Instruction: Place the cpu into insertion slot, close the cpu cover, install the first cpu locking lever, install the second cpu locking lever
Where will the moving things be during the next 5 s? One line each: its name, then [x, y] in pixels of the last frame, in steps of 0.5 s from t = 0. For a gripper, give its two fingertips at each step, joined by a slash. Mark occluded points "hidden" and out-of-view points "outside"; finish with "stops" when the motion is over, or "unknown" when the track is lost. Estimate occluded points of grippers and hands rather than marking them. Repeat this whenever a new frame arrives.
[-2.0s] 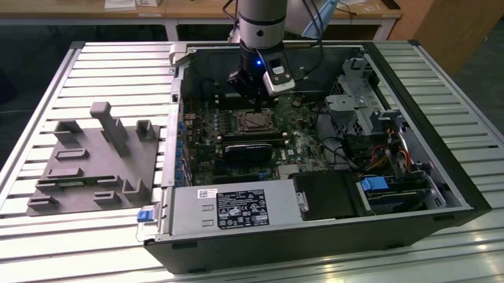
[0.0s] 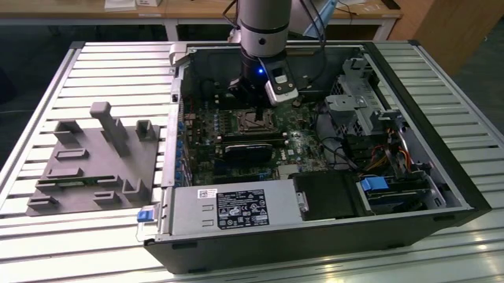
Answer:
gripper: [260, 117]/[260, 117] [261, 122]/[261, 122] [262, 124]/[261, 124] [262, 124]/[261, 124] [259, 123]/[259, 123] [257, 124]/[257, 124] [256, 125]/[256, 125] [255, 126]/[255, 126] [255, 127]/[254, 127] stops

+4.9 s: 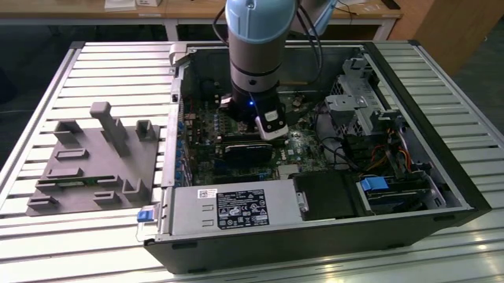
gripper: [252, 128]/[252, 128] [251, 129]/[250, 129] [250, 129]/[250, 129] [249, 130]/[249, 130] [248, 131]/[248, 131] [246, 132]/[246, 132] [243, 132]/[243, 132] stops

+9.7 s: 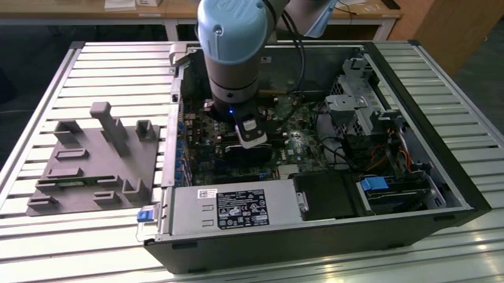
gripper: [237, 128]/[237, 128] [237, 124]/[237, 124] [238, 122]/[237, 122] [238, 126]/[238, 126] [243, 127]/[242, 127] [249, 127]/[249, 127] [255, 127]/[255, 127] [256, 125]/[256, 125] [256, 122]/[256, 122] stops

